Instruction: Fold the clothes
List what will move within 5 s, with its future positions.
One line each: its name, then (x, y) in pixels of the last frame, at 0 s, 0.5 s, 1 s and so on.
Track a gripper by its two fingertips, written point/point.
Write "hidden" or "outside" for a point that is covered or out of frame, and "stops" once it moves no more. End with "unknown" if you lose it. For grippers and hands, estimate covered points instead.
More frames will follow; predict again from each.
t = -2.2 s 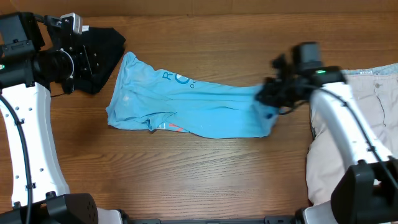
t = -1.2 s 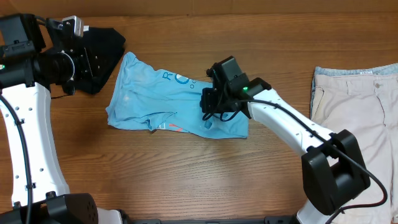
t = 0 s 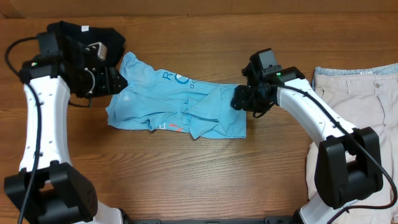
light blue printed t-shirt: (171, 104) (182, 106) (200, 110) stops
robot's left gripper: (109, 87)/(126, 84) (113, 85)/(131, 82) (112, 83)/(132, 81) (110, 84)/(131, 81) (110, 84)/(131, 81) (110, 84)/(131, 81) (110, 87)/(132, 83) (119, 93)/(140, 90) stops
robot's right gripper: (231, 106)/(244, 107) (240, 123)/(242, 123) (274, 125)/(290, 128) (249, 106)/(262, 111) (243, 116)/(252, 120) (200, 90)/(213, 94) (231, 96)/(242, 104) (233, 127)/(249, 128) (223, 138)/(238, 142) (220, 136)/(235, 144) (225, 139)/(232, 143)

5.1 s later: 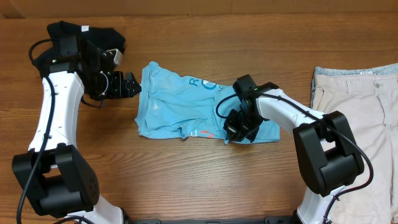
light blue printed t-shirt: (203, 110) (202, 110) (201, 110) (201, 110) (201, 110) (202, 110) (205, 111) (196, 108) (185, 107) (200, 120) (201, 121)
robot's left gripper: (119, 92)/(139, 89) (118, 92)/(140, 89) (118, 93)/(140, 90) (118, 93)/(140, 89) (120, 94)/(144, 91) (140, 104)/(160, 103) (164, 101)/(166, 101) (133, 96)/(133, 96) (187, 94)/(188, 94) (200, 116)/(229, 122) (161, 80)/(162, 79)
robot's right gripper: (227, 140)/(228, 141) (212, 133)/(212, 133) (199, 121)/(213, 131) (204, 114)/(216, 117) (215, 97)/(232, 100) (232, 100)/(250, 104) (234, 101)/(251, 104) (235, 102)/(253, 105) (256, 97)/(273, 103) (260, 97)/(279, 105) (229, 105)/(241, 103)

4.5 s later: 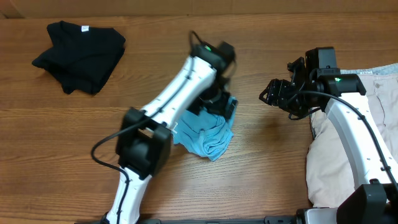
robot's left gripper: (197, 114)/(226, 120) (161, 80)/(162, 80) (169, 105)/(169, 105) (170, 107)/(172, 106) (169, 106)/(174, 105) (168, 104)/(175, 103) (172, 105)/(179, 104) (174, 114)/(182, 114) (179, 124)/(186, 123) stops
robot's right gripper: (260, 98)/(279, 105) (228, 105)/(239, 104) (219, 97)/(231, 96) (218, 96)/(229, 95) (242, 93)/(242, 93) (245, 92)/(255, 95) (217, 142)/(230, 136) (217, 145)/(221, 143) (244, 159)/(261, 158) (215, 130)/(229, 128) (215, 139)/(217, 139)

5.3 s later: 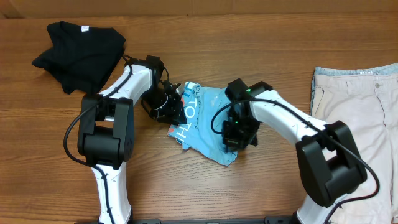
light blue printed t-shirt: (208, 122) (210, 123) (212, 124) (212, 124) (212, 124) (213, 125) stops
robot's left gripper: (179, 125)/(186, 123) (179, 125)/(187, 123) (180, 121)/(189, 119) (176, 102)/(187, 102) (174, 102)/(187, 103) (172, 106)/(187, 107) (168, 109)/(186, 107) (181, 102)/(188, 101) (187, 108)/(195, 109) (176, 104)/(187, 104) (185, 97)/(193, 96)
robot's right gripper: (227, 152)/(227, 153) (233, 147)/(251, 149) (233, 94)/(243, 97) (219, 99)/(227, 101) (214, 102)/(215, 102) (236, 101)/(236, 102) (241, 109)/(249, 112) (222, 119)/(227, 120) (222, 119)/(230, 121) (235, 124)/(235, 124) (235, 118)/(238, 119)

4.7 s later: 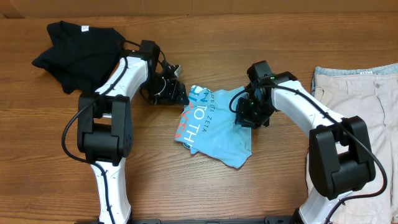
light blue printed t-shirt: (216, 125) (215, 124) (214, 123) (210, 118) (199, 100) (187, 81) (179, 70) (178, 70) (177, 70) (180, 86) (178, 101)
robot's left gripper: (174, 104)/(188, 103) (188, 96)/(194, 96) (190, 103)/(190, 103) (164, 94)/(177, 89) (191, 118)/(191, 118) (183, 117)/(183, 117) (158, 88)/(161, 85) (170, 80)/(179, 75) (188, 69)/(189, 69) (181, 109)/(181, 109) (167, 124)/(169, 124)
robot's right gripper: (236, 124)/(242, 125) (227, 106)/(239, 108) (234, 105)/(235, 105) (238, 114)/(247, 117) (245, 100)/(258, 106) (246, 98)/(262, 105) (219, 96)/(235, 97) (219, 99)/(236, 100) (221, 103)/(238, 104) (223, 104)/(238, 106) (222, 97)/(233, 98)

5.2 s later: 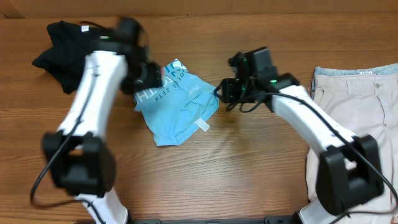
light blue printed t-shirt: (176, 103) (176, 103) (180, 102) (188, 98) (196, 96) (186, 82) (142, 57) (84, 49) (81, 53) stops
robot's left gripper: (144, 92)/(163, 88) (133, 115)/(156, 100) (158, 109)/(173, 90) (174, 101)/(186, 85) (193, 95)/(200, 88) (191, 93)/(192, 92) (127, 12)/(129, 11) (56, 42)/(64, 30) (42, 69)/(54, 44) (37, 13)/(80, 18) (22, 70)/(88, 87)
robot's right gripper: (215, 93)/(222, 93) (194, 112)/(201, 113) (194, 113)/(201, 113) (195, 115)/(202, 116) (196, 117)/(202, 118) (203, 129)/(207, 130) (217, 117)/(223, 117) (220, 123)/(226, 123) (220, 124)/(227, 124) (225, 96)/(235, 95) (270, 81)/(311, 69)

